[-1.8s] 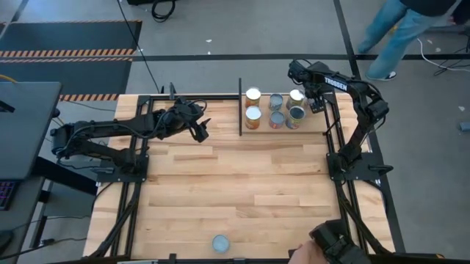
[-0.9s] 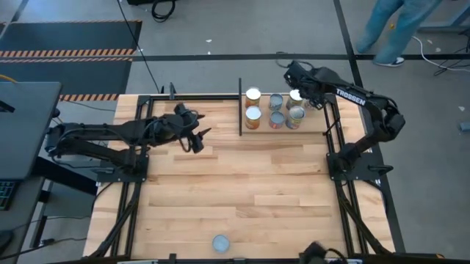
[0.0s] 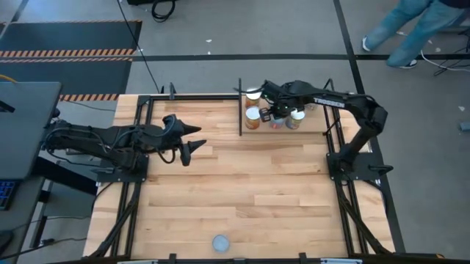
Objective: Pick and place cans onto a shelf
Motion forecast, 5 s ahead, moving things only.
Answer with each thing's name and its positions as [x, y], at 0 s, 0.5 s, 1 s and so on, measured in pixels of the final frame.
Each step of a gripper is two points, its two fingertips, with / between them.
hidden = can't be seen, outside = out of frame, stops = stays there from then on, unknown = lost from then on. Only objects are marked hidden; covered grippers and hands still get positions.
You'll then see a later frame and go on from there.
small orange-labelled can: [220, 243] [220, 243] [220, 243] [220, 243] [220, 243] [220, 243] [220, 243] [220, 243] [221, 237] [238, 202] [275, 148]
robot's left gripper: [201, 129]/[206, 141] [201, 127]/[206, 138] [201, 127]/[206, 138] [201, 127]/[206, 138] [202, 133]/[206, 145] [203, 148]/[205, 160] stops
robot's right gripper: [276, 116]/[277, 115] [274, 119]/[274, 119] [273, 119]/[273, 119] [272, 119]/[272, 119] [246, 122]/[247, 121] [229, 197]/[225, 186] [227, 254]/[214, 235] [225, 251]/[212, 233] [224, 249]/[214, 234] [235, 216]/[227, 201] [284, 145]/[285, 129]

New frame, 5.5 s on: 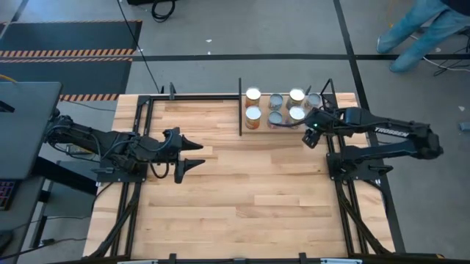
robot's right gripper: [308, 131]/[317, 120] [308, 121]/[317, 111] [309, 121]/[319, 111] [308, 124]/[315, 114] [309, 124]/[317, 112] [311, 121]/[320, 108] [316, 118]/[324, 105] [318, 114]/[319, 113] [316, 118]/[316, 118] [317, 119]/[317, 119] [313, 118]/[313, 118]

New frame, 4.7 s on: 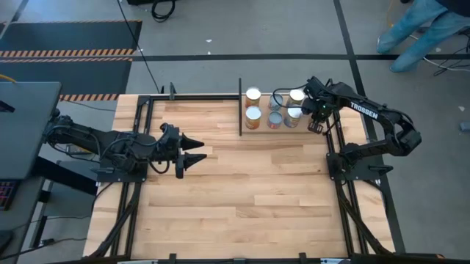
robot's left gripper: [204, 144]/[206, 155] [204, 144]/[206, 155] [204, 144]/[206, 155] [204, 144]/[207, 153] [204, 144]/[207, 154] [204, 144]/[207, 154] [204, 144]/[207, 154] [204, 126]/[208, 133] [203, 116]/[203, 117] [192, 123]/[192, 123] [188, 143]/[188, 144]
robot's right gripper: [316, 119]/[316, 119] [313, 117]/[313, 117] [294, 103]/[294, 103] [293, 111]/[293, 111] [298, 111]/[298, 111] [297, 112]/[297, 112] [297, 110]/[297, 110] [287, 98]/[287, 98] [294, 106]/[294, 106] [295, 125]/[294, 124] [298, 143]/[297, 142]

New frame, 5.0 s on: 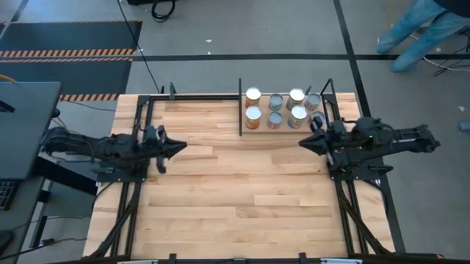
robot's left gripper: [188, 143]/[188, 144] [178, 150]/[178, 152] [185, 153]/[184, 154] stops
robot's right gripper: [298, 143]/[297, 142] [308, 151]/[307, 150] [300, 149]/[299, 148] [293, 149]/[293, 148] stops

